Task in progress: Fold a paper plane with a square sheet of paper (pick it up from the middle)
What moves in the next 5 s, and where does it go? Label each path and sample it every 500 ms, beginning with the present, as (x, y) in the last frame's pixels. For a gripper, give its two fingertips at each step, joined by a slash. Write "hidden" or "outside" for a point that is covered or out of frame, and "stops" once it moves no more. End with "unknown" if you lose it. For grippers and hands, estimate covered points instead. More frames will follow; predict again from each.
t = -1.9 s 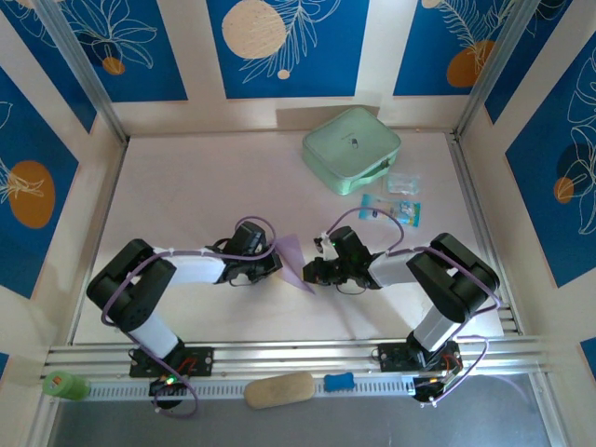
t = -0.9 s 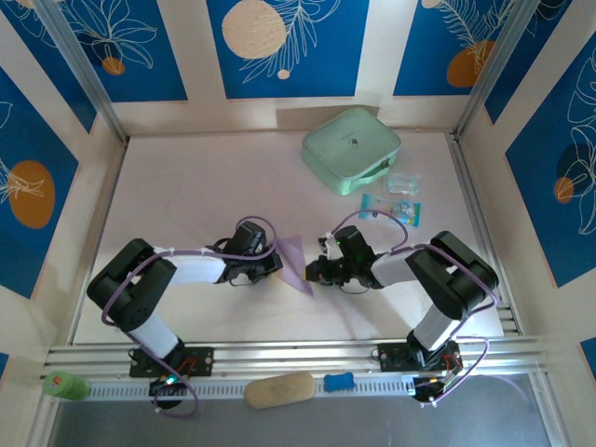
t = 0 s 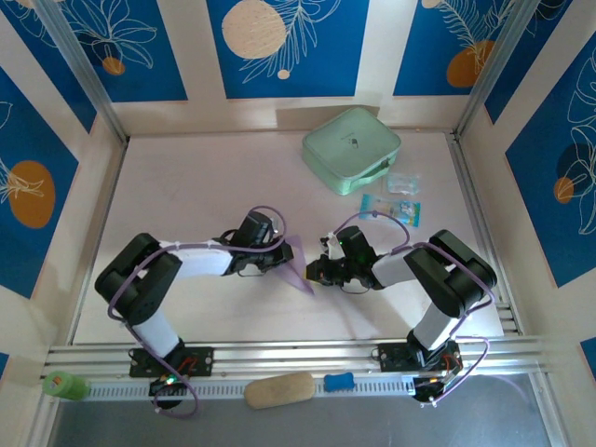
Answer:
robot's right gripper: (305, 275)/(305, 275) (305, 275)/(306, 276) (305, 276)/(305, 276) (305, 276)/(305, 276) (305, 276)/(305, 276) (305, 276)/(305, 276) (308, 281)/(310, 281) (308, 282)/(311, 283) (309, 284)/(313, 285) stops

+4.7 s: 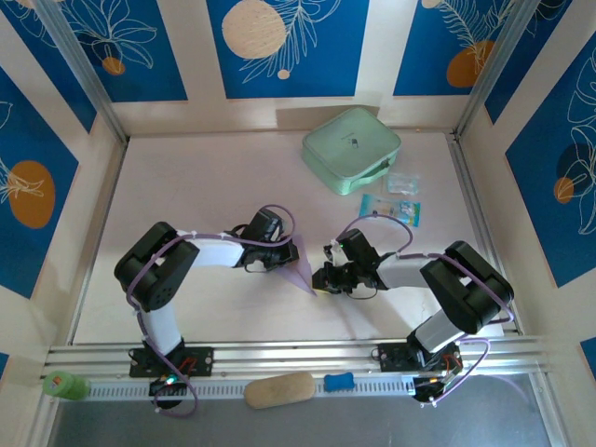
robot's right gripper: (312, 286)/(314, 287) (313, 287)/(316, 288) (315, 287)/(317, 288) (318, 290)/(320, 291) (319, 291)/(320, 291) (315, 279)/(316, 280) (301, 284)/(301, 284) (307, 287)/(307, 287) (306, 283)/(306, 283) (310, 283)/(310, 283) (312, 285)/(312, 285)

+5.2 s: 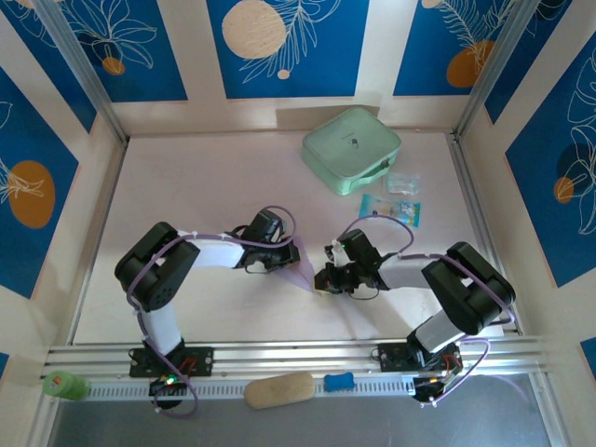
robot's left gripper: (298, 260)/(298, 260) (299, 260)/(299, 260) (299, 260)/(299, 260) (299, 260)/(299, 260) (299, 260)/(299, 260) (299, 256)/(299, 256) (306, 268)/(306, 268) (306, 268)/(306, 268) (303, 264)/(303, 264) (294, 256)/(294, 256) (285, 249)/(285, 249)
robot's right gripper: (314, 287)/(314, 287) (321, 290)/(321, 290) (319, 286)/(319, 286) (307, 277)/(307, 277) (310, 278)/(310, 278) stops

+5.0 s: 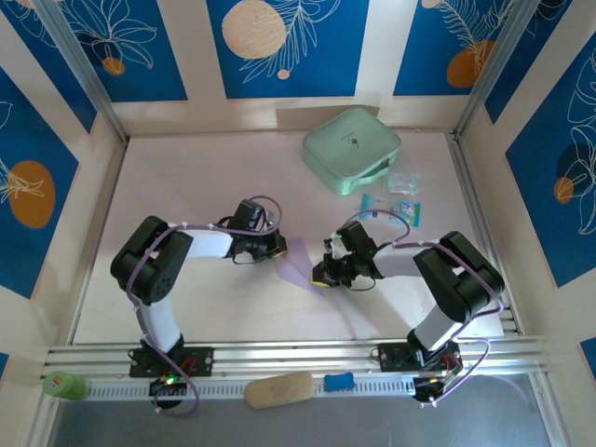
robot's left gripper: (285, 249)/(285, 249) (283, 246)/(283, 246) (273, 235)/(273, 235) (294, 237)/(294, 237) (297, 257)/(297, 257) (297, 257)/(297, 257) (298, 257)/(298, 257) (298, 257)/(298, 257) (297, 257)/(297, 257) (297, 257)/(297, 257) (301, 252)/(301, 252)
robot's right gripper: (313, 281)/(313, 281) (313, 281)/(313, 281) (313, 281)/(313, 281) (313, 281)/(313, 281) (315, 282)/(315, 282) (303, 275)/(303, 275) (312, 287)/(312, 287) (316, 292)/(316, 292) (325, 294)/(325, 294) (315, 281)/(315, 281) (315, 281)/(315, 281)

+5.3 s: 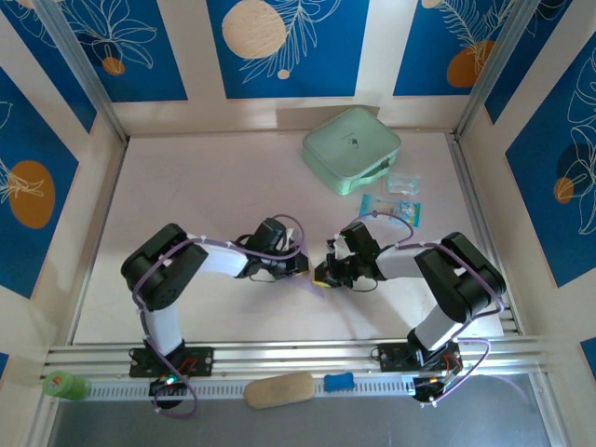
purple folded paper: (295, 264) (282, 250) (284, 255) (292, 262) (296, 265) stops
robot's left gripper: (309, 267)/(309, 267) (294, 252)/(294, 252) (281, 243)/(281, 243) (304, 266)/(304, 266) (303, 263)/(303, 263) (284, 243)/(284, 243) (279, 239)/(280, 239) (299, 254)/(300, 253) (300, 258)/(302, 257) stops
robot's right gripper: (315, 281)/(315, 281) (315, 281)/(315, 281) (319, 283)/(319, 283) (306, 277)/(306, 277) (308, 285)/(308, 285) (310, 285)/(310, 285) (311, 285)/(311, 285) (319, 271)/(325, 274) (327, 292)/(337, 298) (322, 298)/(332, 303) (320, 297)/(328, 302)

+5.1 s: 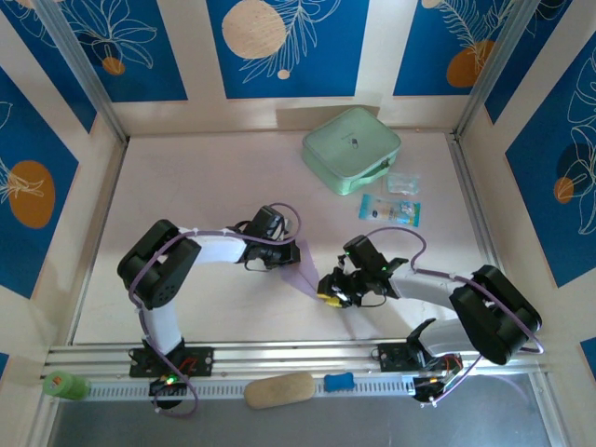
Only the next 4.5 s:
purple folded paper: (299, 268) (299, 268) (299, 268) (299, 267) (309, 264) (319, 264) (341, 239) (304, 265) stops
robot's left gripper: (299, 260)/(299, 260) (299, 260)/(299, 260) (299, 260)/(299, 260) (298, 255)/(301, 254) (288, 251)/(293, 250) (274, 254)/(279, 254) (248, 255)/(255, 252) (223, 257)/(232, 252) (246, 264)/(250, 262) (260, 264)/(263, 263)
robot's right gripper: (319, 294)/(326, 299) (317, 289)/(324, 294) (317, 285)/(320, 287) (319, 284)/(319, 284) (326, 280)/(326, 280) (333, 284)/(333, 284) (353, 263)/(353, 263) (309, 290)/(313, 287) (315, 277)/(317, 277) (307, 284)/(307, 284)

